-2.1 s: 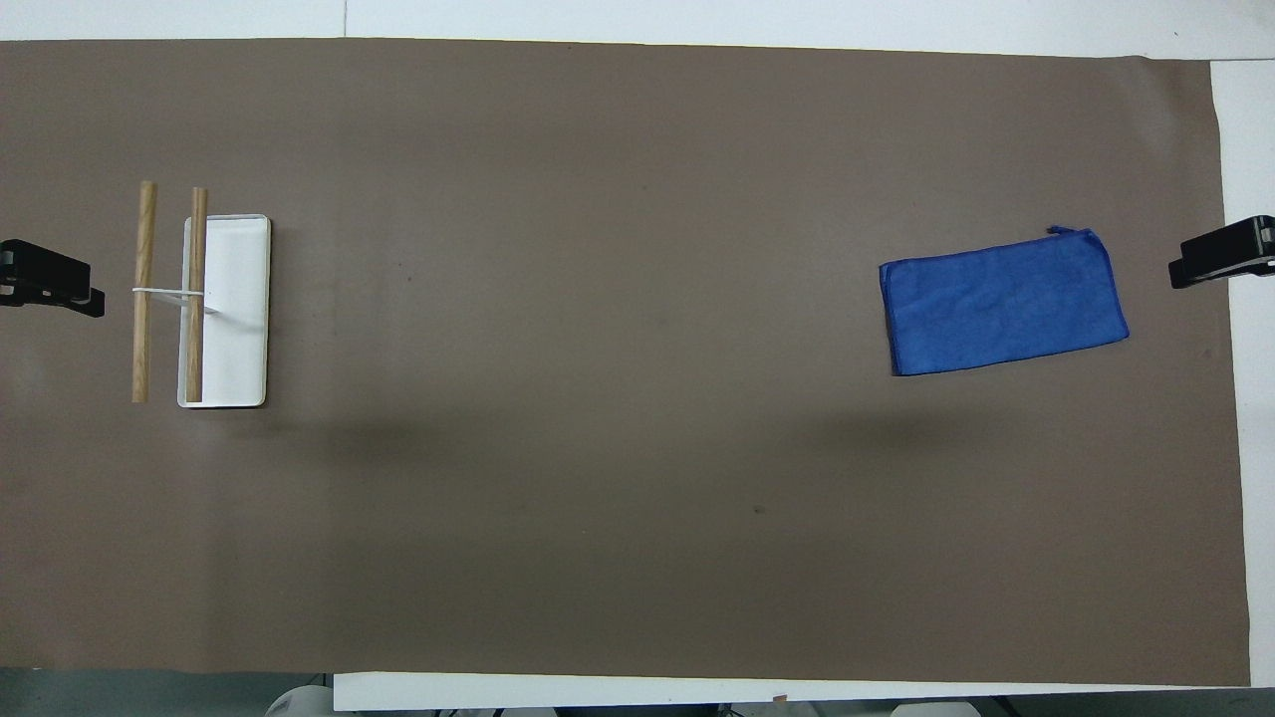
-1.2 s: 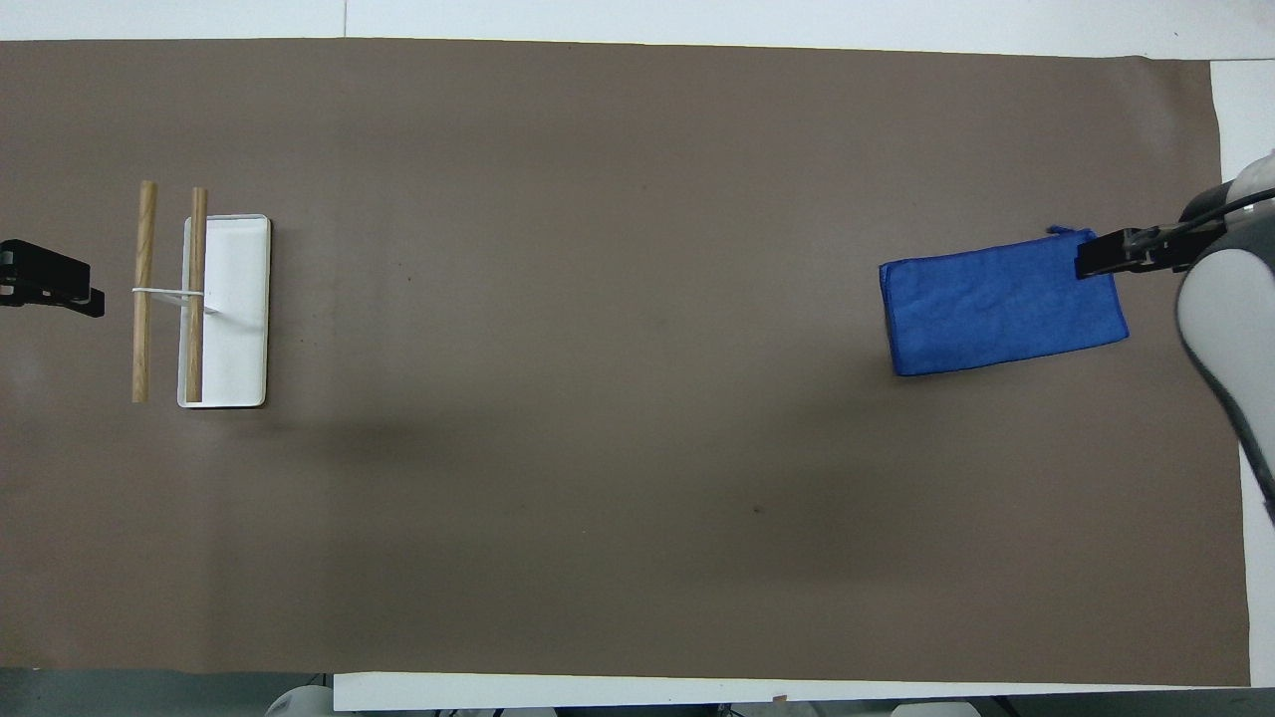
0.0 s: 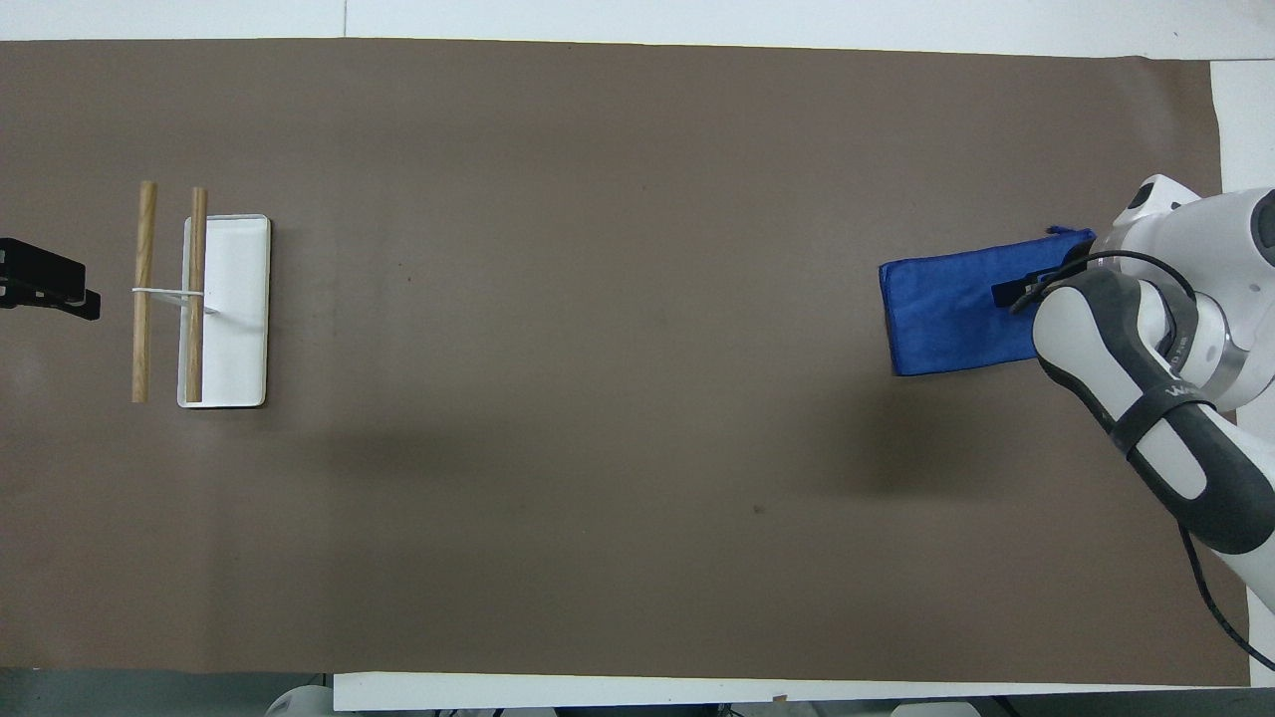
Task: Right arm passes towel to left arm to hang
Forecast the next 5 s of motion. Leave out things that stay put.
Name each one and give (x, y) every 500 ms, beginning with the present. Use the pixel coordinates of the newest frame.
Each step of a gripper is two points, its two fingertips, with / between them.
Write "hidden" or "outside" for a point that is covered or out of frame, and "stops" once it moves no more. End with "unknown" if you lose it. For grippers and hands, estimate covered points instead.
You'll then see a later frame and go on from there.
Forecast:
blue towel: (1002, 303) (1002, 303) (1002, 301) (995, 304) (945, 323) (771, 340) (531, 319) (406, 277) stops
robot's left gripper: (86, 306)/outside (87, 309)/outside (88, 310)/outside (88, 309)/outside (96, 293)/outside (149, 273)/(79, 339) (243, 250)/(234, 349) (267, 220)/(283, 320) (310, 199)/(329, 295) (371, 193)/(382, 288) (395, 230)/(399, 280)
robot's right gripper: (1060, 278)/(997, 294) (1051, 282)/(993, 299) (1042, 288)/(992, 303) (1019, 293)/(1015, 294) (988, 301)/(983, 301) (801, 322)/(797, 319) (542, 284)/(540, 277) (451, 250)/(451, 243) stops

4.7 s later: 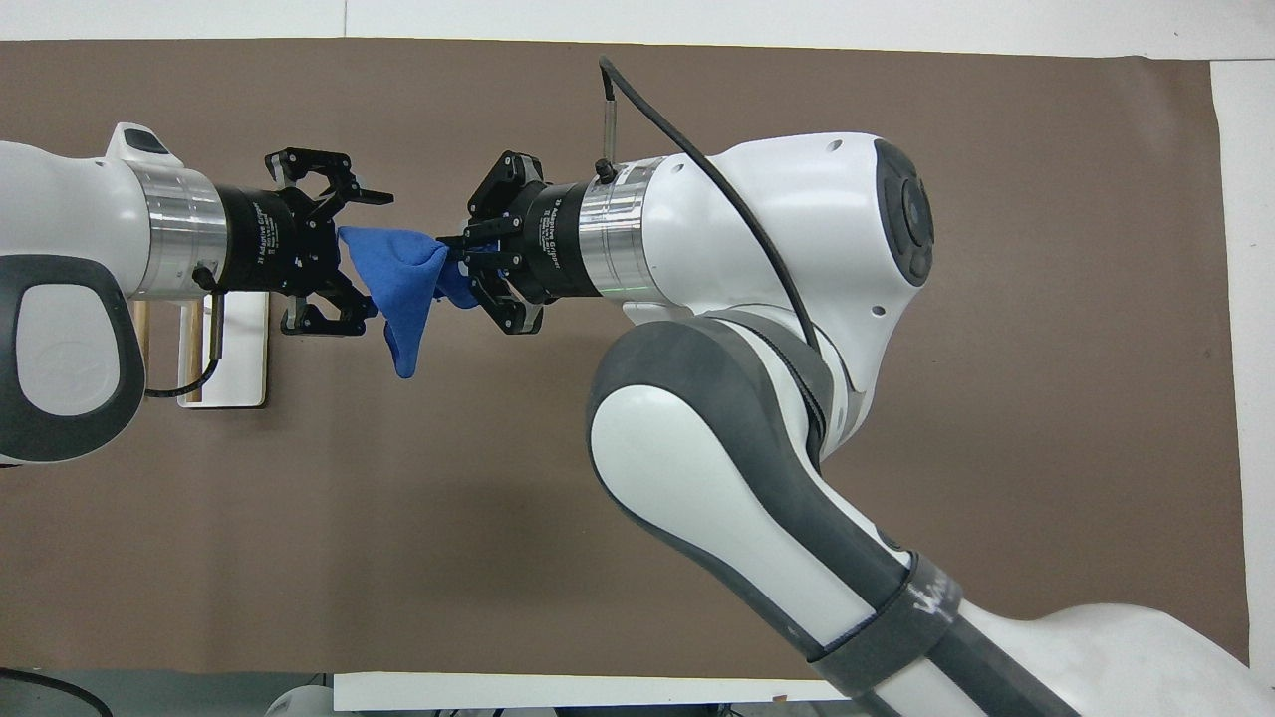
blue towel: (404, 285) (407, 285) (407, 284) (417, 288) (395, 256) (332, 236) (249, 254) (188, 263) (160, 261) (150, 272) (153, 280)
robot's left gripper: (382, 202)/(391, 293) (397, 251)/(398, 268) (392, 251)/(392, 253) (386, 242)/(386, 245) (348, 205)/(348, 207) (299, 192)/(300, 194) (172, 209)/(173, 211) (108, 216)/(109, 218) (63, 211)/(64, 214) (40, 230)/(41, 232) (38, 267)/(38, 269)
robot's right gripper: (445, 254)/(445, 247) (445, 254)/(445, 247) (445, 254)/(445, 248) (447, 282)/(447, 220) (456, 306)/(454, 195) (551, 337)/(494, 254) (831, 310)/(741, 295) (1130, 275)/(1027, 273) (1169, 255)/(1065, 253) (1161, 265)/(1059, 261) (1160, 269)/(1058, 265)

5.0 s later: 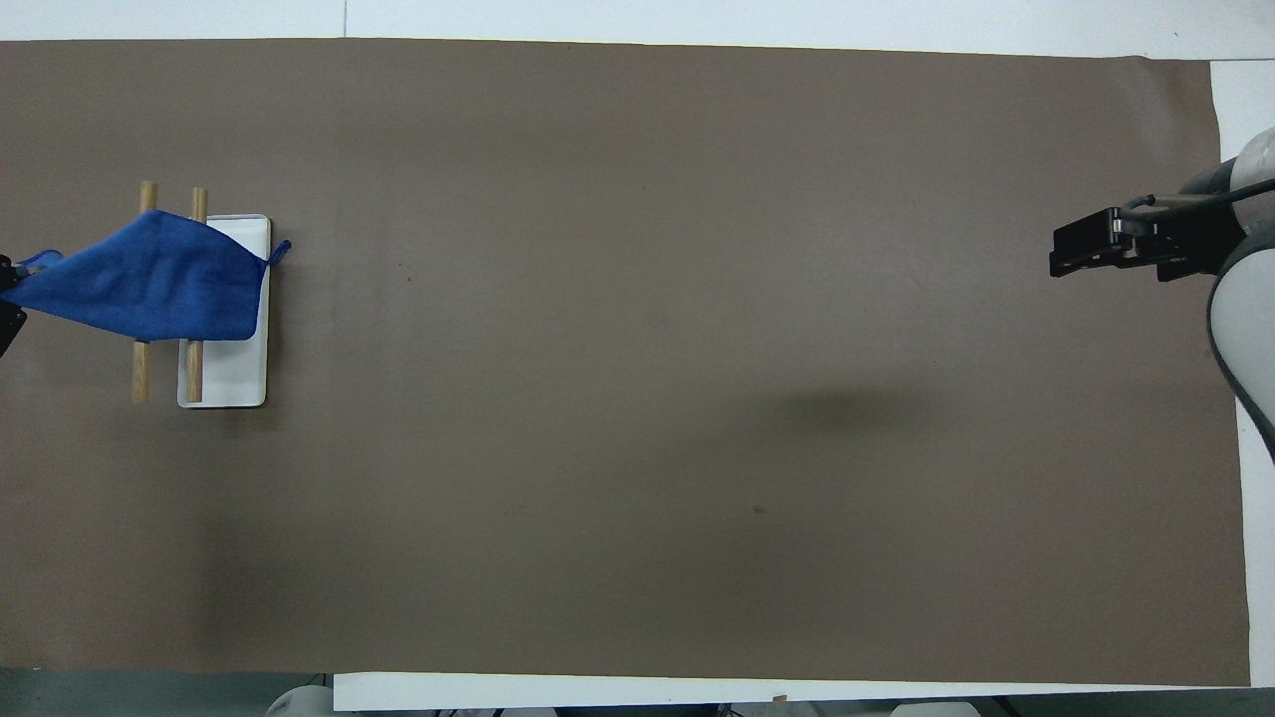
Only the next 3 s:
blue towel: (153, 281) (164, 283) (193, 279) stops
robot's left gripper: (39, 269)/(39, 271) (33, 271)/(38, 290) outside outside (65, 227)/outside (109, 323)/outside unknown

